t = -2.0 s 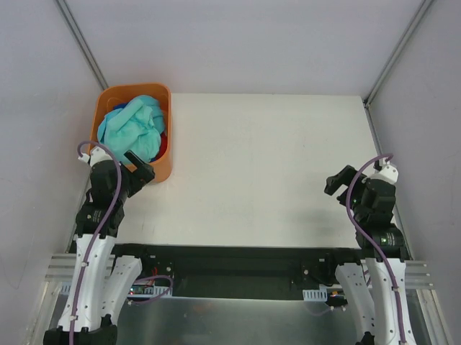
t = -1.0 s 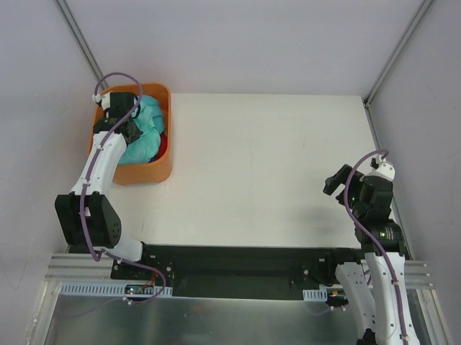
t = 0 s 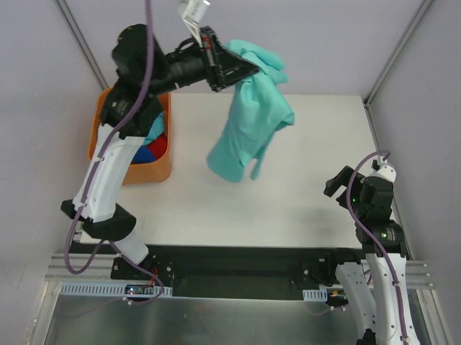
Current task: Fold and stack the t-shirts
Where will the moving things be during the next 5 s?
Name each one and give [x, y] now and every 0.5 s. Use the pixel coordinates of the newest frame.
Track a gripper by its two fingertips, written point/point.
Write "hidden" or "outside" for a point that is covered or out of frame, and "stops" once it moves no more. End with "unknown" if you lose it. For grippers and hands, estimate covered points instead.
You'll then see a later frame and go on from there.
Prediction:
mint green t-shirt: [251, 116] [281, 179] [279, 180] [279, 180] [279, 180] [279, 180] [278, 179] [272, 176] [268, 180] [267, 180] [245, 174]
robot's left gripper: [257, 64]/[258, 65] [223, 130]/[248, 131] [195, 175]/[220, 171] [247, 129]/[268, 133] [258, 140]/[277, 148] [255, 150]/[274, 156] [260, 153]/[261, 153] [234, 135]/[234, 135] [209, 165]/[209, 165] [208, 162]/[209, 162] [203, 151]/[204, 151]
robot's right gripper: [328, 182]/[352, 194] [324, 183]/[348, 196] [326, 201]/[348, 216] [337, 209]/[355, 229] [333, 205]/[351, 225] [332, 205]/[350, 225] [331, 206]/[349, 226] [326, 209]/[344, 227] [308, 215]/[327, 227] [305, 216]/[315, 223] [317, 191]/[317, 191]

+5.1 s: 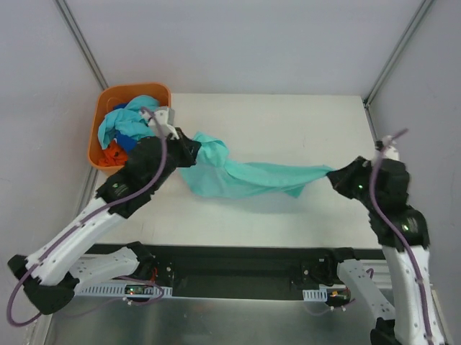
mint green t-shirt: [241, 172] [246, 200] [244, 197] [241, 189] [239, 184] [242, 183] [253, 178] [254, 162] stops
robot's left gripper: [199, 142]/[200, 142] [137, 147]/[137, 148] [217, 84]/[221, 84] [213, 120]/[237, 121] [197, 161]/[221, 158] [201, 163]/[224, 158] [221, 154]/[241, 148] [224, 137]/[242, 129] [213, 138]/[237, 134] [174, 231]/[194, 221] [187, 223]/[192, 221]
robot's right gripper: [330, 175]/[330, 175] [385, 198]/[385, 198] [351, 134]/[351, 134] [323, 142]/[344, 153] [282, 179]/[305, 185] [274, 175]/[295, 181] [292, 163]/[311, 174] [290, 151]/[308, 161] [307, 153]/[329, 163] [320, 195]/[343, 208] [322, 202]/[344, 217]

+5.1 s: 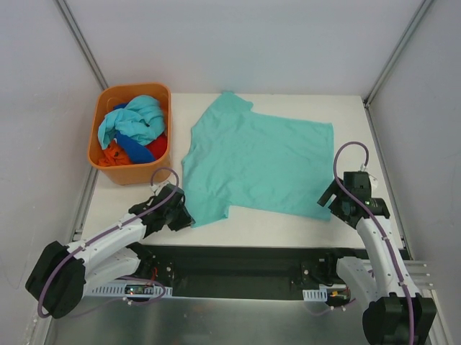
mint green t-shirt: [254, 161] [254, 161] [254, 161] [254, 161] [254, 161] [256, 157] [258, 151] stops
robot's left gripper: [190, 223]/[193, 221] [196, 223]/[196, 222] [196, 221]/[197, 221] [197, 222]/[197, 221] [197, 223]/[198, 223] [205, 196]/[205, 195] [207, 155]/[208, 155] [207, 139]/[208, 139] [209, 136]/[211, 135] [208, 136]/[228, 127] [208, 165]/[227, 155]
robot's right gripper: [323, 203]/[345, 219] [325, 212]/[345, 229] [324, 219]/[333, 228] [324, 215]/[333, 224] [328, 219]/[328, 219] [330, 202]/[330, 202] [330, 178]/[330, 178] [330, 164]/[330, 164] [328, 161]/[330, 162] [312, 156]/[332, 169] [297, 172]/[317, 183]

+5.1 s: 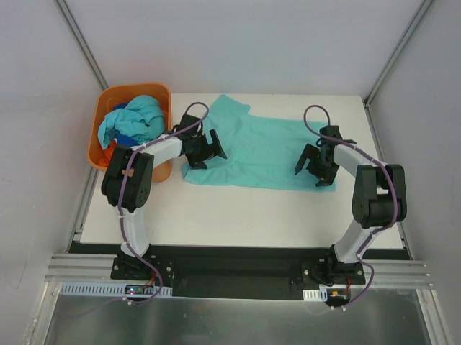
mint green t-shirt: [257, 149] [252, 179] [249, 196] [249, 196] [249, 196] [249, 196] [249, 196] [249, 196] [250, 196] [251, 201] [253, 209]
robot's left gripper: [207, 167]/[226, 158] [199, 210]/[220, 201] [204, 175]/[227, 168] [200, 123]/[222, 118] [196, 135]/[216, 132] [203, 134]/[210, 133] [211, 134]/[212, 134] [212, 130]/[213, 130] [212, 136]/[212, 136] [201, 167]/[202, 167] [194, 192]/[195, 192]
robot's right gripper: [297, 174]/[317, 185] [301, 206]/[321, 221] [316, 180]/[338, 195] [316, 165]/[337, 179] [312, 165]/[332, 179] [312, 163]/[332, 176] [316, 146]/[334, 157] [322, 158]/[326, 160] [326, 161]/[326, 161] [330, 180]/[330, 180] [335, 187]/[335, 187]

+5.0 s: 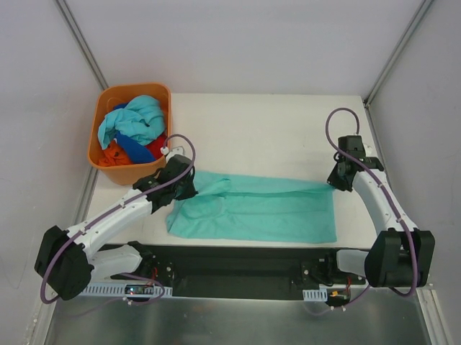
mint green t-shirt: [253, 208] [253, 209] [253, 209] [253, 210] [253, 211] [258, 202] [266, 187] [259, 180] [255, 174] [253, 170] [252, 169]
robot's left gripper: [194, 190]/[195, 190] [189, 210]/[201, 207] [198, 195]/[221, 189] [228, 210]/[250, 208] [233, 201]/[253, 200] [213, 209]/[235, 203] [239, 156]/[258, 150] [259, 138]/[275, 130] [254, 130]/[269, 120] [251, 121]/[268, 111] [229, 166]/[251, 166]
robot's right gripper: [335, 186]/[335, 186] [330, 195]/[342, 200] [316, 190]/[339, 202] [312, 192]/[335, 204] [304, 187]/[327, 197] [291, 192]/[313, 200] [279, 210]/[300, 217] [240, 217]/[262, 219] [238, 216]/[261, 217] [257, 207]/[281, 210] [280, 214]/[304, 219]

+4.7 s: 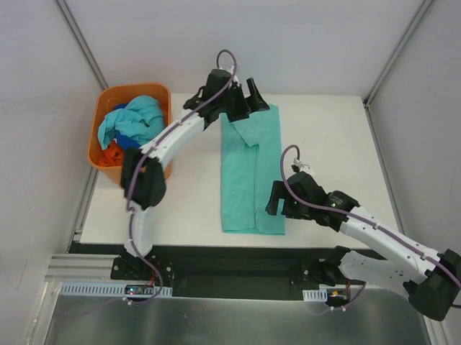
mint green t-shirt: [252, 169] [252, 169] [252, 169] [252, 172] [253, 174] [253, 159] [254, 151] [253, 150] stops
robot's left gripper: [250, 116]/[270, 108] [213, 215]/[235, 214] [221, 229]/[230, 228] [228, 231]/[229, 231] [231, 226]/[232, 226] [233, 174]/[234, 173] [231, 155]/[231, 155] [226, 155]/[231, 153] [214, 159]/[234, 152] [204, 194]/[225, 186] [202, 198]/[223, 189]
robot's right gripper: [267, 208]/[292, 212] [280, 218]/[304, 222] [273, 225]/[294, 230] [280, 231]/[280, 231] [282, 226]/[283, 226] [284, 175]/[284, 175] [284, 159]/[284, 159] [276, 154]/[279, 155] [269, 156]/[290, 162] [248, 155]/[267, 159] [240, 140]/[257, 146]

